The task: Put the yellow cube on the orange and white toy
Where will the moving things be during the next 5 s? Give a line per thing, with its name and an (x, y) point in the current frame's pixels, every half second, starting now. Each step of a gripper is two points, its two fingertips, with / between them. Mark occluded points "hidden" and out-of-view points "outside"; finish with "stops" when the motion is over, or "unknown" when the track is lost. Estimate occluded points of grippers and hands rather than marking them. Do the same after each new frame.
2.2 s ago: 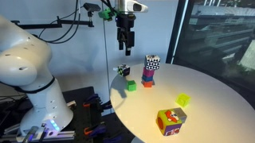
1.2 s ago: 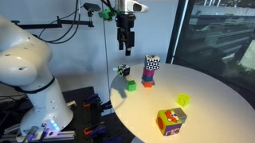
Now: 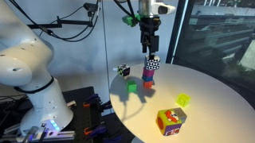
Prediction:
gripper: (150, 60)/(144, 54) (164, 65)/(158, 58) (170, 69)/(164, 62) (170, 69)/(164, 62) (170, 73)/(164, 66) (177, 80)/(171, 72) (184, 85)/(176, 77) (188, 90)/(178, 82) (190, 94)/(179, 86) (190, 97)/(179, 89) (190, 100)/(179, 92)

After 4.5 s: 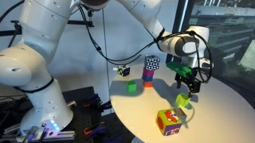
yellow cube: (183, 100) (183, 100) (182, 100) (183, 100) (185, 99) (188, 94) (190, 91) (187, 92) (181, 96) (176, 102) (172, 107)
gripper: (190, 97)/(179, 89) (190, 101)/(179, 92) (190, 101)/(180, 93) (189, 102)/(180, 95) (189, 101)/(183, 96) (193, 96)/(187, 91) (195, 92)/(189, 88) (191, 93)/(186, 88) (185, 97)/(180, 92) (180, 104)/(175, 98) (176, 110)/(171, 103)

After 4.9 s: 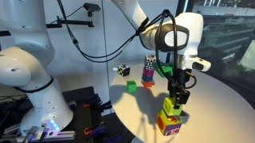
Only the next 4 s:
yellow cube: (173, 107) (172, 111) (172, 113) stops
gripper: (176, 109)/(172, 103) (175, 114)/(171, 107) (175, 116)/(171, 109) (178, 117)/(170, 104) (180, 114)/(172, 101) (183, 103)/(175, 91) (176, 89)/(166, 78) (160, 77)/(151, 68) (149, 67)/(142, 59)

